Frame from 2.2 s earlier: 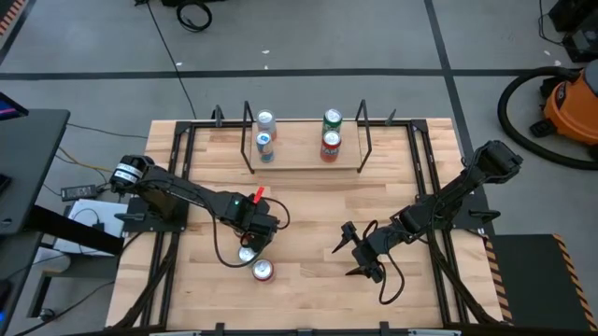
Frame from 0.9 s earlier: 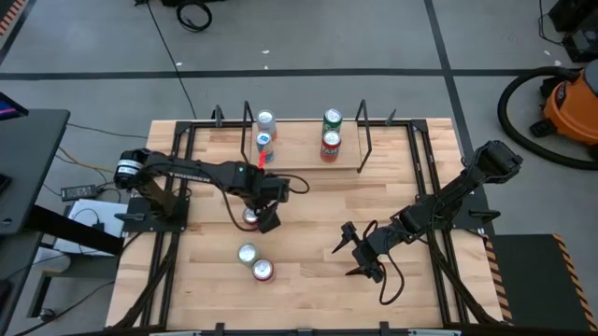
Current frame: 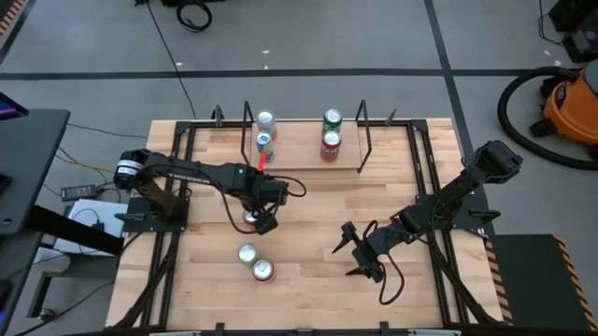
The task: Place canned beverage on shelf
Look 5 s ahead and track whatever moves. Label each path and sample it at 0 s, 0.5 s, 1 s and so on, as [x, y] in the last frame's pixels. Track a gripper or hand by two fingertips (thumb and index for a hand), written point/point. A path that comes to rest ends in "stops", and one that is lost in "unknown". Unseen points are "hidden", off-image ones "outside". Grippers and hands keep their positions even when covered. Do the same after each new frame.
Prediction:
red soda can: [251, 217] [251, 217] [251, 217] [256, 209] [268, 189] [279, 169] [288, 151] [294, 134] [297, 124] [300, 122] [302, 124]
human hand: outside outside outside outside outside outside outside [260, 334]/[259, 319] [260, 332]/[263, 309] [260, 325]/[269, 302] [262, 321]/[275, 299]
robot's left gripper: [256, 199]/[267, 220] [249, 206]/[259, 227] [250, 210]/[259, 229] [253, 210]/[259, 226] [269, 194]/[272, 212] [276, 163]/[278, 181] [284, 138]/[285, 156] [292, 122]/[293, 140] [294, 112]/[297, 129] [301, 106]/[303, 123] [297, 115]/[297, 131]
robot's right gripper: [346, 275]/[333, 254] [346, 276]/[333, 254] [346, 276]/[333, 254] [346, 275]/[333, 254] [331, 248]/[323, 226] [320, 230]/[318, 206] [317, 226]/[317, 203] stops

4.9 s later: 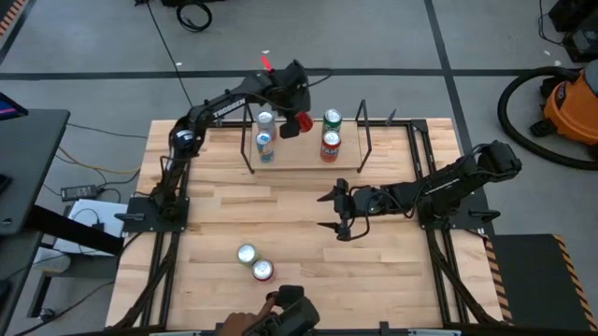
red soda can: [302, 121] [301, 133] [300, 145] [298, 151] stops
human hand: [260, 320]/[274, 297] [269, 326]/[278, 307] [279, 331]/[282, 318] [284, 334]/[283, 323] [283, 332]/[281, 320] [285, 333]/[283, 321] [287, 334]/[285, 322] [286, 334]/[284, 324] [283, 334]/[280, 328] outside outside
robot's left gripper: [300, 111]/[300, 128] [297, 126]/[295, 143] [300, 139]/[297, 155] [297, 143]/[293, 159] [297, 139]/[293, 157] [300, 139]/[295, 159] [300, 138]/[294, 159] [301, 133]/[296, 155] [301, 128]/[297, 150] [294, 140]/[294, 164] [297, 174]/[294, 194]

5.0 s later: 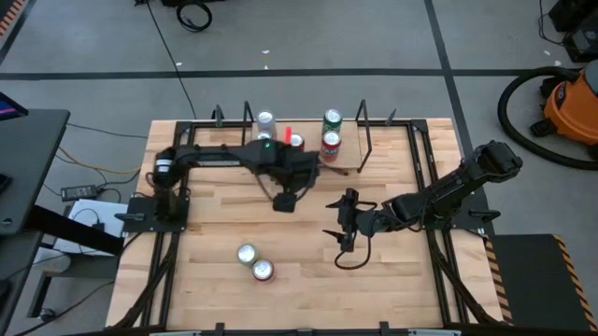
robot's left gripper: [297, 174]/[294, 194] [290, 179]/[290, 199] [288, 184]/[289, 204] [272, 169]/[274, 190] [267, 160]/[271, 180] [266, 161]/[271, 179] [264, 166]/[270, 182] stops
robot's right gripper: [323, 230]/[325, 207] [316, 223]/[319, 199] [306, 196]/[308, 173] [288, 190]/[287, 167] [292, 183]/[289, 163] [291, 182]/[289, 163] [292, 176]/[291, 164] [292, 174]/[293, 164] [292, 170]/[292, 160] [293, 164]/[294, 154] [295, 158]/[296, 148]

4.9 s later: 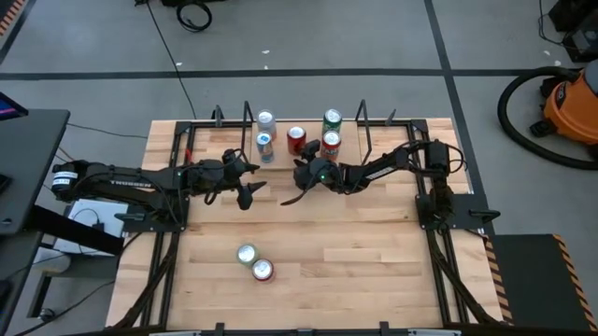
robot's left gripper: [260, 167]/[267, 183] [260, 167]/[267, 183] [260, 167]/[267, 182] [260, 167]/[267, 182] [260, 167]/[267, 182] [260, 168]/[266, 184] [258, 174]/[263, 190] [258, 214]/[250, 232] [250, 222]/[243, 242] [247, 236]/[241, 257] [250, 239]/[245, 265]
robot's right gripper: [295, 159]/[296, 149] [296, 156]/[296, 145] [297, 152]/[297, 142] [298, 149]/[298, 139] [297, 150]/[298, 139] [291, 161]/[293, 151] [293, 201]/[293, 187] [305, 225]/[302, 212] stops

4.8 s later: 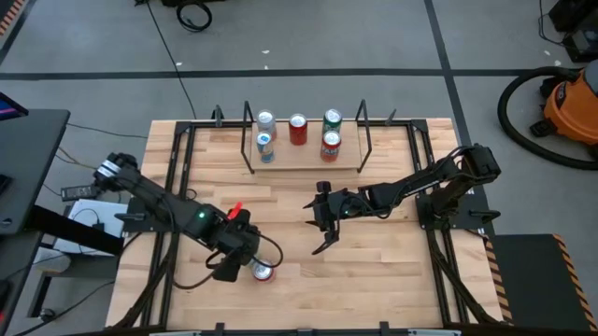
robot's left gripper: [247, 240]/[243, 261] [251, 240]/[245, 267] [248, 241]/[240, 267] [252, 245]/[244, 270] [254, 248]/[247, 269] [251, 241]/[242, 262] [259, 230]/[250, 253] [260, 228]/[252, 247] [262, 223]/[253, 241] [274, 200]/[264, 218] [281, 182]/[272, 199]
robot's right gripper: [306, 222]/[304, 208] [305, 221]/[303, 208] [305, 222]/[303, 208] [305, 221]/[303, 208] [305, 221]/[303, 207] [305, 221]/[303, 207] [305, 221]/[303, 207] [306, 221]/[303, 207] [307, 219]/[305, 205] [316, 218]/[314, 205] [322, 220]/[322, 207]

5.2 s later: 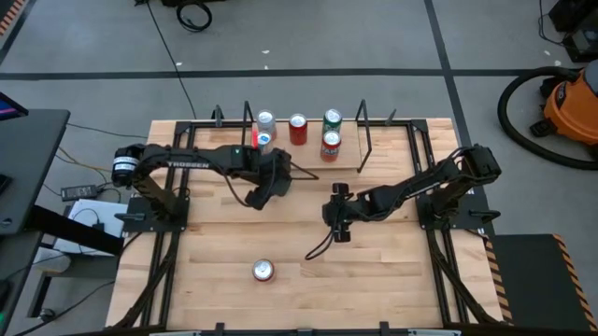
robot's left gripper: [285, 175]/[275, 193] [297, 159]/[288, 177] [300, 144]/[290, 161] [302, 142]/[293, 159] [298, 141]/[289, 158] [296, 143]/[287, 159] [298, 142]/[288, 159] [299, 142]/[288, 161] [299, 139]/[289, 158] [299, 132]/[292, 151] [300, 131]/[293, 151]

